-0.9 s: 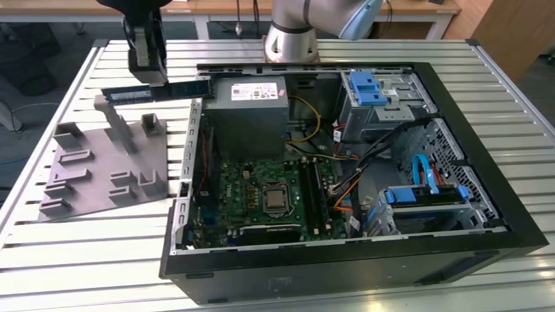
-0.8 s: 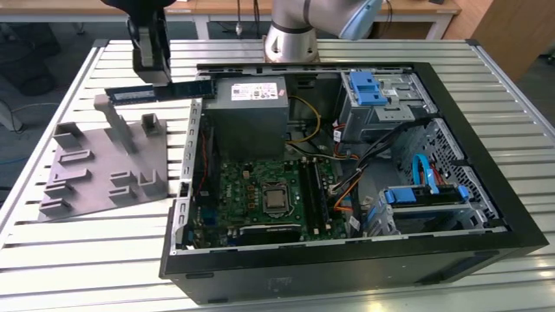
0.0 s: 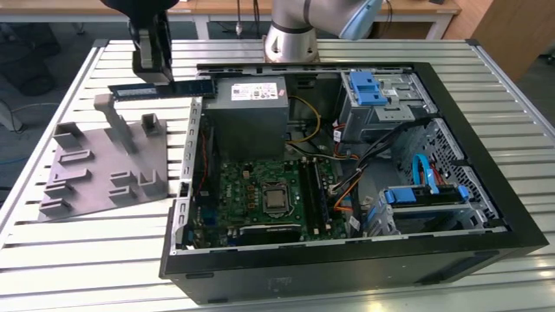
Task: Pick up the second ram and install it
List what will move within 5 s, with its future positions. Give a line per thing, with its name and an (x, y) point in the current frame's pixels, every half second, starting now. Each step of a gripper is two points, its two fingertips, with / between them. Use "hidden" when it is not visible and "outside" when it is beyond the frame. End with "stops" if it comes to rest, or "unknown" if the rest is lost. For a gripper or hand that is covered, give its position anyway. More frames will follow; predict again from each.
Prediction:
RAM stick: (162, 90) (164, 90) (171, 90) (186, 90) (200, 90) (218, 90) (238, 90) (252, 92) (266, 93) (279, 94) (293, 96)
gripper: (167, 93)/(167, 95) (168, 93)/(168, 95) (172, 94)/(172, 96) (187, 94)/(186, 96) (203, 94)/(203, 96) (220, 94)/(220, 96) (242, 94)/(242, 96) (258, 94)/(258, 96) (274, 94)/(274, 97) (289, 94)/(290, 97) (297, 96)/(297, 99)

